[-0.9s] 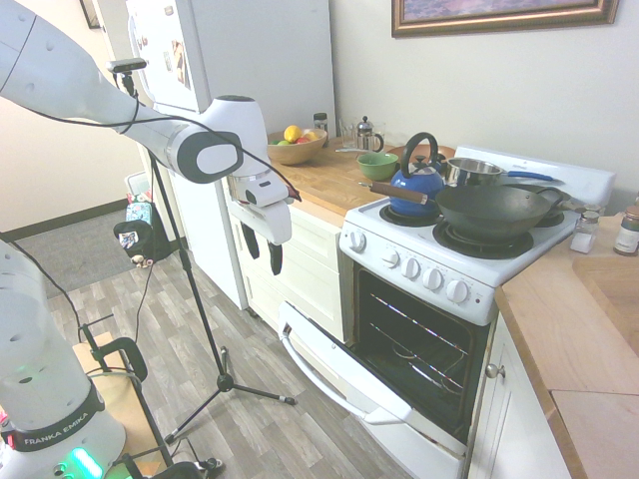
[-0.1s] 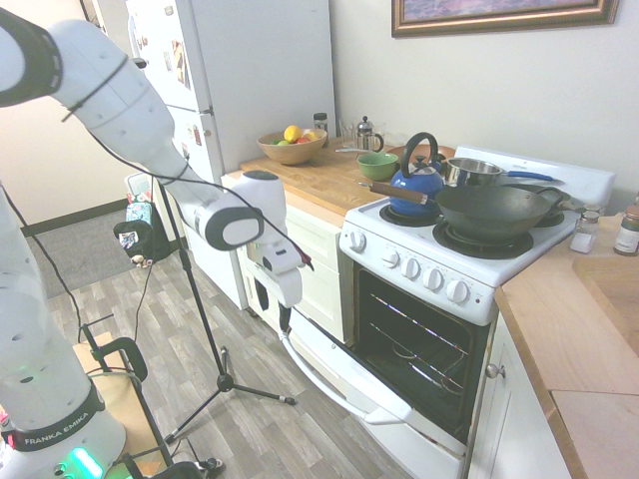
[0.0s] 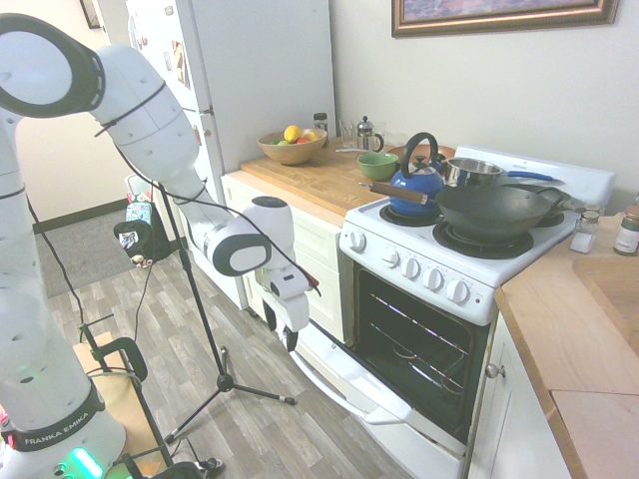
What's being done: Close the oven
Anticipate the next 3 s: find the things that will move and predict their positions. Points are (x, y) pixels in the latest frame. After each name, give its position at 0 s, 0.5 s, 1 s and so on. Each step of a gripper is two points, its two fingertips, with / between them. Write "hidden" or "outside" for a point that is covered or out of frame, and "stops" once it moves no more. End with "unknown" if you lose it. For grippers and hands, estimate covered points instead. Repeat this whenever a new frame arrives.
white oven door: (369, 382) (369, 382) (369, 382) (378, 377) (386, 368) (400, 358) (406, 353)
gripper: (290, 345)/(274, 326) (291, 361)/(274, 342) (308, 368)/(291, 349) (330, 356)/(311, 339) (335, 326)/(316, 312) (359, 297)/(340, 285) unknown

